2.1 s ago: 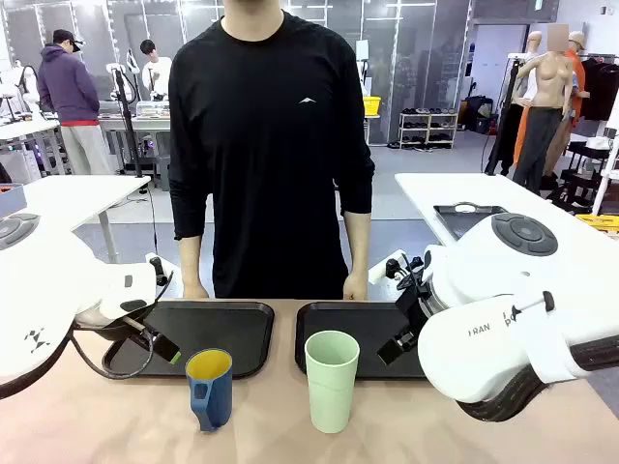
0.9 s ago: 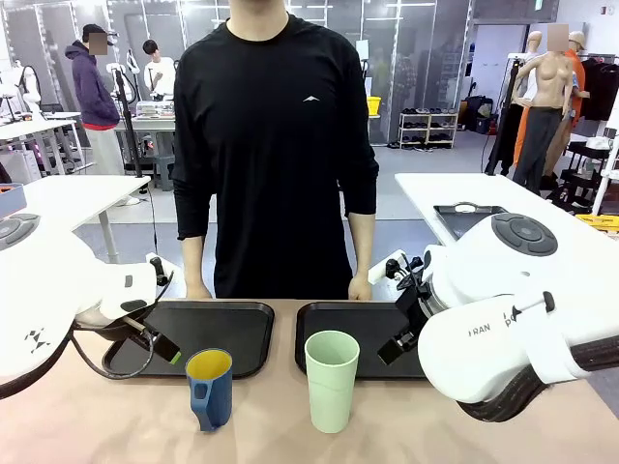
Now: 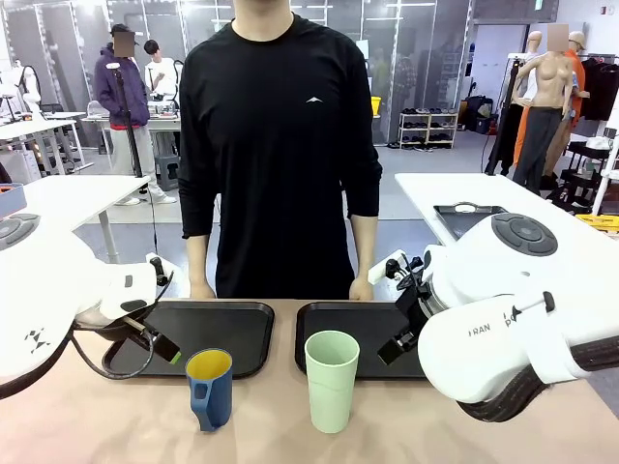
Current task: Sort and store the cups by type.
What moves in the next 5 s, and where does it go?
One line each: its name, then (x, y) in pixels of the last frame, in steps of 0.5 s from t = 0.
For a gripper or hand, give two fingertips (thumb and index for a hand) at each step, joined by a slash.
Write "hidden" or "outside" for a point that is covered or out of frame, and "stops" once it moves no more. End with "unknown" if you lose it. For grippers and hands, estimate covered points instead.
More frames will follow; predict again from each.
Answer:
hand on the left: (216, 306)/(206, 322) (216, 306)/(206, 322) (215, 306)/(205, 322) (215, 306)/(205, 322) (216, 305)/(206, 320) (216, 305)/(206, 320) (216, 306)/(206, 322) (214, 305)/(204, 320) (207, 304)/(198, 320) (199, 304)/(190, 320) (205, 307)/(195, 322)
hand on the right: (350, 305)/(357, 321) (349, 305)/(357, 321) (347, 304)/(355, 320) (346, 304)/(354, 320) (344, 304)/(352, 320) (343, 305)/(351, 320) (342, 305)/(350, 321) (329, 251)/(344, 260) (315, 243)/(337, 260) (301, 250)/(330, 279) (297, 254)/(324, 285)
robot's left gripper: (175, 357)/(144, 336) (167, 326)/(129, 310) (169, 281)/(122, 267) (171, 286)/(125, 269) (122, 299)/(78, 285) (108, 308)/(67, 298) (114, 314)/(75, 305) stops
robot's right gripper: (418, 332)/(385, 357) (438, 304)/(400, 328) (461, 239)/(410, 262) (462, 237)/(411, 261) (485, 247)/(440, 270) (495, 290)/(456, 308) (490, 289)/(452, 304) stops

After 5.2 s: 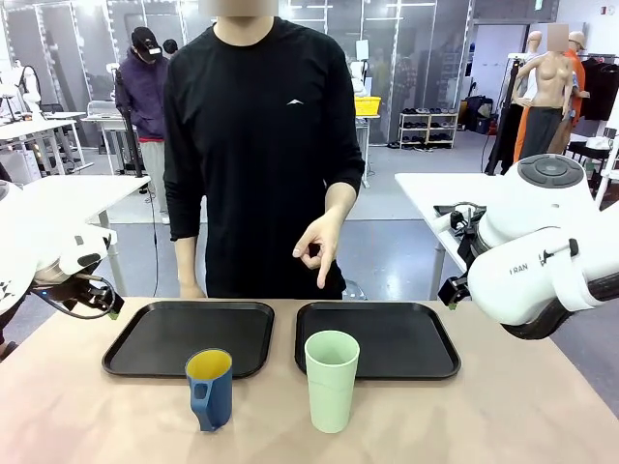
hand on the left: (207, 308)/(197, 323) (215, 306)/(205, 321) (222, 304)/(213, 320) stops
hand on the right: (295, 255)/(321, 287) (298, 254)/(323, 287) (302, 253)/(325, 287) (306, 253)/(329, 287) (306, 252)/(330, 285) (306, 252)/(328, 285) (308, 254)/(331, 287) (307, 255)/(329, 288) stops
robot's right gripper: (490, 288)/(452, 303) (472, 286)/(440, 308) (465, 291)/(465, 330) (481, 283)/(495, 324) (481, 284)/(496, 325) (460, 325)/(478, 367) (413, 361)/(431, 404) (380, 366)/(389, 407) (366, 368)/(377, 407) (362, 351)/(374, 389) (361, 353)/(373, 391)

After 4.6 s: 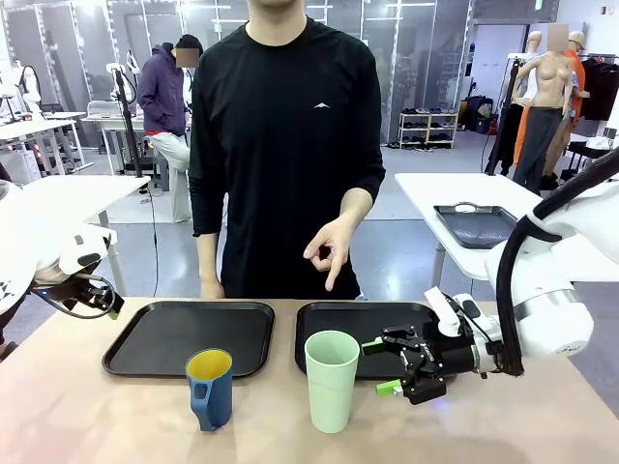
light green cup: (332, 380) (331, 380) (330, 380) (327, 380) (321, 384) (318, 385) (317, 384) (317, 379) (321, 364) (328, 349) (328, 350)
hand on the right: (305, 256)/(328, 290) (303, 257)/(325, 291) (301, 257)/(323, 291) (300, 257)/(321, 292) (299, 258)/(320, 293) (298, 258)/(320, 293) (299, 258)/(321, 293) (321, 271)/(334, 285) (357, 299)/(364, 312) (351, 303)/(357, 318) (348, 304)/(355, 320)
robot's right gripper: (363, 351)/(375, 389) (358, 356)/(370, 394) (346, 367)/(359, 404) (333, 366)/(345, 402) (318, 370)/(329, 406) (303, 372)/(313, 407) (298, 379)/(304, 406) (299, 374)/(306, 405) (305, 353)/(309, 385) (312, 341)/(316, 374) (312, 343)/(315, 376)

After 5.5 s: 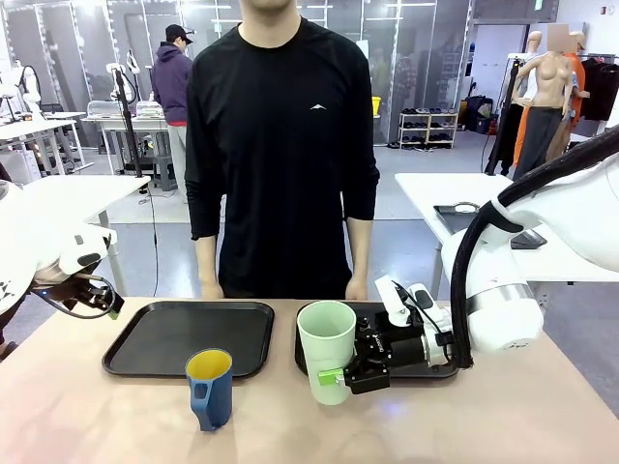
light green cup: (328, 351) (328, 351) (328, 351) (328, 351) (328, 351) (328, 351) (328, 351) (339, 342) (358, 320) (374, 292) (379, 293)
hand on the left: (224, 305)/(215, 321) (223, 305)/(214, 321) (221, 305)/(211, 321) (217, 305)/(208, 321) (212, 306)/(202, 322) (207, 306)/(198, 322) (214, 307)/(204, 323) (219, 308)/(209, 323) stops
hand on the right: (346, 305)/(353, 321) (345, 305)/(352, 321) (335, 281)/(345, 293) (322, 227)/(337, 236) (319, 224)/(340, 244) (311, 245)/(337, 277) (309, 247)/(332, 280) stops
robot's right gripper: (312, 343)/(315, 376) (312, 343)/(315, 376) (312, 343)/(315, 376) (312, 343)/(315, 376) (312, 343)/(315, 376) (312, 343)/(315, 376) (312, 343)/(315, 376) (317, 340)/(320, 372) (350, 309)/(348, 336) (367, 285)/(362, 306) (372, 286)/(366, 306)

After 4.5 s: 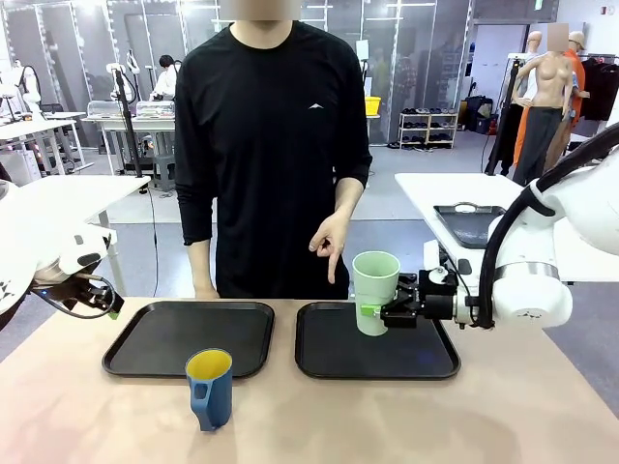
light green cup: (374, 292) (379, 293) (380, 303) (379, 307) (380, 309) (382, 309) (387, 309) stops
hand on the right: (310, 249)/(332, 282) (310, 249)/(332, 283) (311, 250)/(333, 283) (312, 251)/(334, 285) (334, 281)/(347, 297) (348, 299)/(357, 310) (350, 302)/(357, 317) stops
robot's right gripper: (367, 285)/(362, 306) (372, 286)/(366, 306) (374, 295)/(367, 314) (374, 301)/(366, 318) (377, 301)/(368, 320) (381, 302)/(372, 322) (397, 305)/(388, 325) (428, 307)/(423, 328) (451, 304)/(448, 328) stops

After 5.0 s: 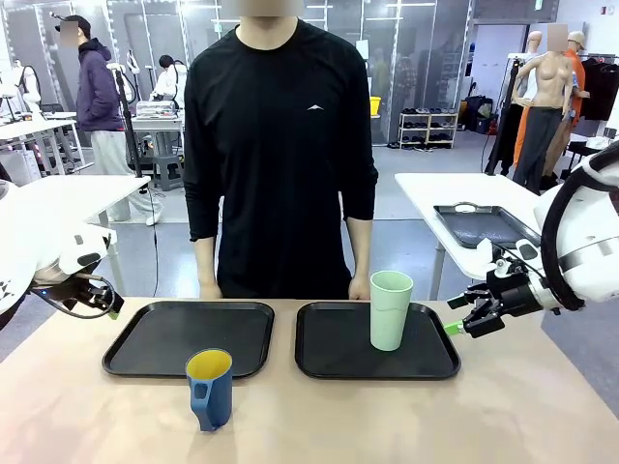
hand on the left: (223, 306)/(214, 322) (221, 302)/(212, 317) (221, 300)/(211, 314) (194, 145)/(181, 121) (234, 257)/(212, 304) (238, 267)/(216, 311) (241, 262)/(217, 305) (245, 258)/(219, 299) stops
hand on the right: (349, 303)/(357, 318) (345, 304)/(353, 320) (342, 305)/(350, 321) (341, 305)/(349, 321) (339, 295)/(347, 301) (344, 286)/(349, 289) (348, 291)/(355, 298) (352, 297)/(361, 307) (353, 299)/(362, 312) stops
robot's left gripper: (114, 315)/(75, 305) (114, 315)/(75, 305) (114, 315)/(75, 305) (114, 315)/(75, 305) (114, 315)/(75, 305) (114, 315)/(75, 305) (114, 315)/(75, 305) (117, 322)/(84, 306) (69, 345)/(74, 309) (42, 345)/(72, 307) (40, 345)/(70, 306)
robot's right gripper: (450, 306)/(447, 329) (475, 308)/(481, 340) (527, 323)/(552, 365) stops

